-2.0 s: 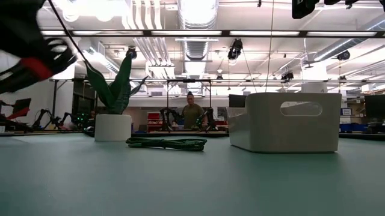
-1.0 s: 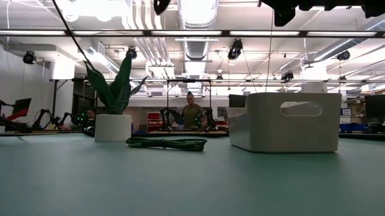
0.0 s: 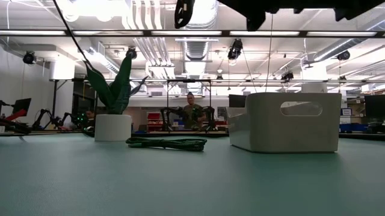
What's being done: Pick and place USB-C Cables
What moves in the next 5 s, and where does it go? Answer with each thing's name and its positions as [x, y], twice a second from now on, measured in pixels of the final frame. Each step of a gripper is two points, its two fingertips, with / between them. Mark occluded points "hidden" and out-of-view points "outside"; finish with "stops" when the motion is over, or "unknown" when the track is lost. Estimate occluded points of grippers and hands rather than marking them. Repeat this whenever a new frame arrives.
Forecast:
black coiled cable with red strap: [185, 8] [188, 8] [194, 7] [201, 6] [202, 6] [204, 7] [216, 18] [229, 26] [239, 22] [248, 36] [272, 59]
robot's left gripper: outside outside outside outside outside outside outside outside [149, 13]/[154, 9] [139, 19]/[145, 15] [138, 16]/[143, 11]
robot's right gripper: [207, 2]/[205, 12] [192, 3]/[193, 12] [192, 1]/[192, 10] outside outside [191, 1]/[191, 3] [197, 18]/[198, 20] [213, 37]/[214, 38] [218, 27]/[219, 28] [229, 51]/[229, 51] [252, 72]/[250, 73]

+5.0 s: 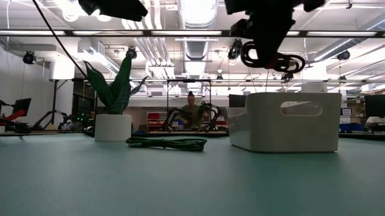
black coiled cable with red strap: [272, 59] [273, 78] [274, 96] [269, 107] [265, 114] hidden hidden hidden hidden hidden hidden
robot's right gripper: [252, 72]/[250, 73] [262, 88]/[259, 88] [260, 110]/[257, 109] [255, 117]/[252, 117] [250, 120]/[247, 120] [246, 121]/[244, 120] [249, 130]/[247, 129] [250, 134]/[243, 133] [244, 128]/[234, 126] [231, 117]/[222, 114] [228, 96]/[224, 95]

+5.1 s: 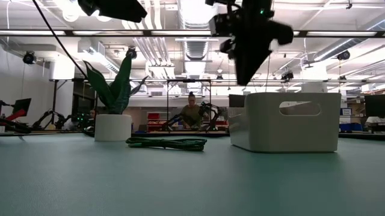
green braided cable bundle: [167, 144] [167, 144] [167, 144] [167, 144] [167, 144] [167, 144] [167, 144] [167, 144] [166, 144] [163, 144] [160, 124]
robot's left gripper: [137, 17]/[142, 13] [135, 33]/[138, 29] [137, 42]/[138, 37] [138, 45]/[137, 39] [154, 52]/[151, 48] [165, 92]/[163, 93] [171, 119]/[170, 124] [174, 129]/[172, 136] [175, 132]/[174, 138] [175, 138]/[174, 139] [172, 126]/[172, 126]
robot's right gripper: [231, 92]/[228, 91] [258, 69]/[258, 69] [235, 50]/[235, 50] [239, 50]/[239, 50] [245, 42]/[245, 42] [250, 26]/[250, 26] [259, 23]/[259, 23] [266, 21]/[266, 21] [265, 24]/[265, 24] [265, 21]/[265, 21] [264, 26]/[264, 26]

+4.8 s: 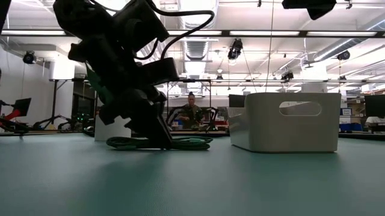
green braided cable bundle: [160, 143] [159, 96] [159, 12] [157, 7] stops
robot's left gripper: [174, 137]/[174, 137] [176, 87]/[176, 87] outside outside outside outside outside outside stops
robot's right gripper: [266, 23]/[266, 23] [261, 28]/[261, 28] [243, 9]/[243, 9] outside outside outside outside outside outside outside outside

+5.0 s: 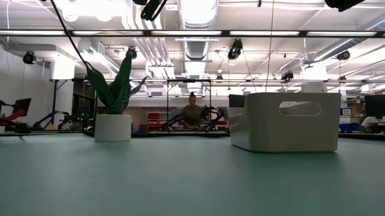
green braided cable bundle: [155, 5] [159, 8] [167, 13] [179, 22] [211, 29] [245, 37] [267, 55] [284, 74] [285, 92] [279, 103] [277, 111]
robot's right gripper: outside outside outside outside [185, 7]/[185, 9] [208, 31]/[209, 33] [224, 60]/[225, 62] [237, 87]/[239, 89] [237, 106]/[240, 107] [236, 111]/[238, 112] [235, 123]/[238, 124]

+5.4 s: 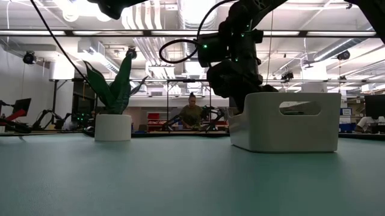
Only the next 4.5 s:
robot's right gripper: [235, 126]/[237, 127] [232, 126]/[237, 127] [231, 126]/[237, 127] [234, 123]/[240, 124] [232, 103]/[239, 106] [239, 72]/[245, 77] [276, 41]/[279, 48] [343, 21]/[346, 31] outside outside

